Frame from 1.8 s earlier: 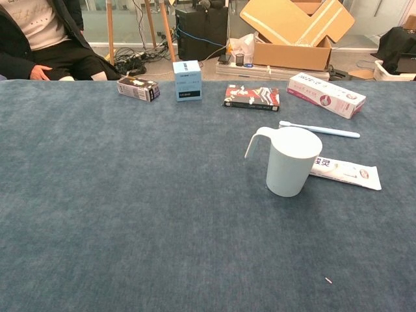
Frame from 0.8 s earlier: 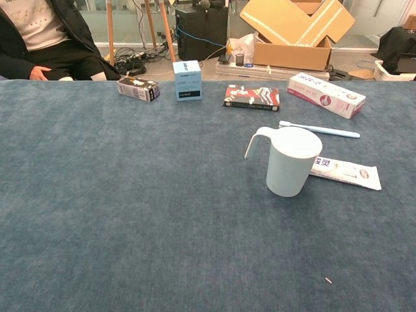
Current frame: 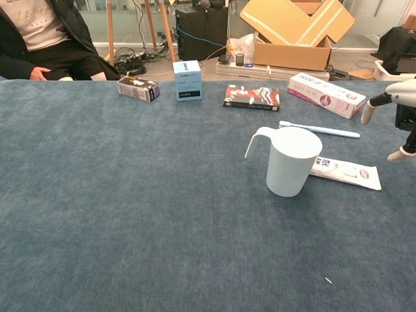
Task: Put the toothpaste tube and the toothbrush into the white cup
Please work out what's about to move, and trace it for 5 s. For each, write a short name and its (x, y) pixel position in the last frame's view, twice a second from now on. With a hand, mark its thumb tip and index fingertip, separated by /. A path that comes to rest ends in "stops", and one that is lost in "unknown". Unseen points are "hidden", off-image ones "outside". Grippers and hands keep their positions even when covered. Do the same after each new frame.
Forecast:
toothpaste tube: (338, 171) (338, 171) (338, 171) (338, 171) (338, 171) (339, 171) (340, 169) (333, 147) (317, 105) (308, 67) (300, 46)
robot hand: (389, 159)/(363, 123) (373, 169)/(342, 123) (352, 178)/(331, 145) (326, 174)/(315, 148) (318, 176)/(309, 152) (313, 176)/(311, 154) (315, 169)/(313, 150) (317, 147)/(313, 129) (313, 106)/(309, 89) (307, 68)/(305, 46) (300, 42)/(300, 17)
human hand on the left: (51, 70)/(47, 80) (51, 70)/(47, 80) (51, 70)/(47, 80) (51, 70)/(47, 80) (50, 71)/(45, 80) (49, 63)/(47, 72) (47, 34)/(54, 40) (50, 35)/(56, 41) (52, 38)/(58, 44) (53, 43)/(59, 49) (54, 46)/(58, 52)
human hand on the right: outside outside outside outside outside (75, 12)/(79, 18) (57, 32)/(55, 39) (55, 34)/(53, 42) (56, 37)/(56, 46) (56, 41)/(59, 51) (57, 43)/(62, 52)

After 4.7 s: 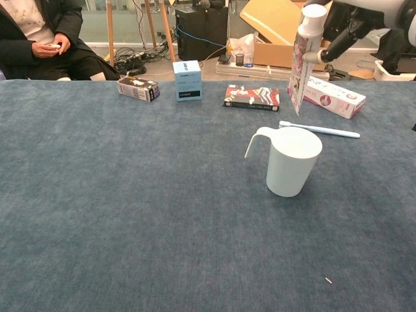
toothpaste tube: (305, 56) (297, 39) (292, 46) (294, 51) (303, 60) (313, 79) (310, 105) (313, 129) (311, 138) (308, 144) (293, 146)
robot hand: (304, 57)/(303, 33) (298, 31)/(298, 6) (293, 36)/(293, 11) (295, 42)/(295, 15) (302, 52)/(301, 24) (311, 73)/(307, 45) (311, 96)/(306, 70) (316, 122)/(309, 101) (315, 135)/(309, 116) (312, 143)/(305, 124) (309, 147)/(295, 123)
human hand on the left: (53, 45)/(58, 51) (55, 46)/(58, 53) (52, 44)/(55, 49) (46, 33)/(48, 38) (41, 23)/(43, 28) outside outside outside outside (67, 56)/(72, 62) outside
human hand on the right: (56, 42)/(60, 52) (58, 44)/(64, 53) (57, 42)/(60, 52) (54, 33)/(54, 41) (57, 36)/(57, 43) (66, 55)/(68, 62) stops

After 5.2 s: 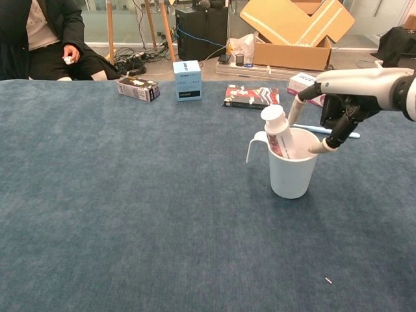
light blue toothbrush: (320, 129) (320, 129) (320, 129) (320, 129) (320, 129) (320, 129) (320, 129) (320, 130) (322, 134) (323, 137) (323, 137)
robot hand: (309, 150)/(290, 123) (314, 140)/(295, 112) (347, 105)/(329, 79) (355, 116)/(345, 97) (348, 130)/(342, 116) (333, 130)/(327, 123) (323, 125)/(316, 123) (324, 125)/(317, 125) (325, 124)/(321, 127) (327, 124)/(323, 129) (326, 128)/(321, 132)
human hand on the left: outside (40, 1)/(44, 1) (52, 15)/(55, 20) (56, 23)/(57, 28) (52, 33)/(55, 40) (41, 33)/(45, 40) (11, 1)/(13, 4) outside outside (62, 36)/(73, 45) (66, 53)/(73, 59)
human hand on the right: (64, 56)/(69, 62) (65, 45)/(70, 53) (60, 24)/(63, 34) (59, 24)/(61, 34) (57, 33)/(57, 42) (57, 41)/(58, 48) (58, 46)/(61, 53) (59, 49)/(63, 56) (60, 50)/(63, 57) (61, 42)/(66, 50) outside

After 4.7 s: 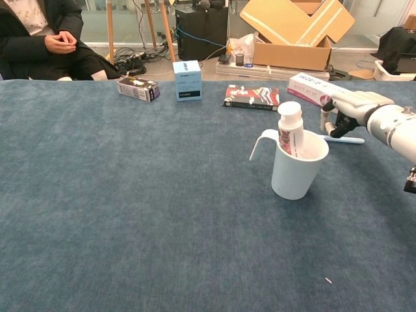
light blue toothbrush: (323, 137) (323, 137) (324, 138) (325, 139) (325, 139) (325, 139) (326, 139) (326, 139) (326, 140) (327, 135) (318, 109)
robot hand: (327, 125)/(323, 130) (326, 130)/(320, 133) (325, 125)/(321, 130) (326, 119)/(324, 127) (327, 126)/(325, 131) (324, 137)/(319, 126) (322, 138)/(319, 129) (322, 140)/(320, 133) (321, 141)/(320, 136) (321, 135)/(321, 129) (313, 112)/(315, 104)
human hand on the left: (62, 36)/(73, 45) (68, 64)/(73, 69) stops

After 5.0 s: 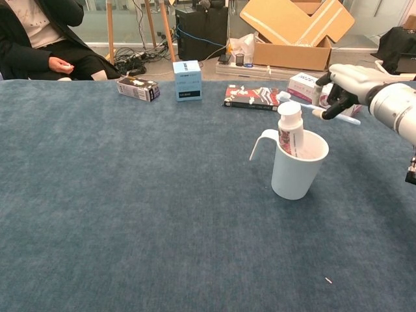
light blue toothbrush: (318, 109) (313, 83) (309, 63) (306, 68) (294, 78) (281, 91) (287, 94) (290, 88) (301, 83) (311, 78) (317, 77)
robot hand: (313, 112)/(315, 104) (309, 86)/(312, 79) (306, 66)/(309, 59) (304, 70)/(308, 63) (293, 80)/(297, 72) (279, 93)/(283, 85) (285, 96)/(288, 89) (289, 90)/(291, 83) (301, 87)/(302, 79) (311, 82)/(311, 75) (317, 82)/(316, 76)

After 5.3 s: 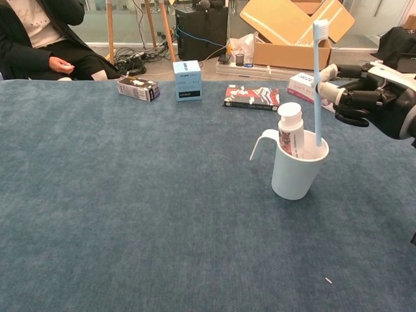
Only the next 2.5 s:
light blue toothbrush: (318, 83) (311, 121) (294, 138) stops
robot hand: (318, 88)/(317, 81) (315, 104)/(318, 93) (320, 109)/(316, 90) (359, 121)/(344, 89) (408, 135)/(384, 101) outside
human hand on the left: (69, 64)/(73, 68) (64, 48)/(71, 53) (71, 31)/(78, 38) (68, 24)/(73, 30) (66, 21)/(72, 26) (66, 21)/(71, 27)
human hand on the right: outside (52, 2)/(57, 1) (71, 31)/(78, 42) (87, 34)/(91, 44) outside outside

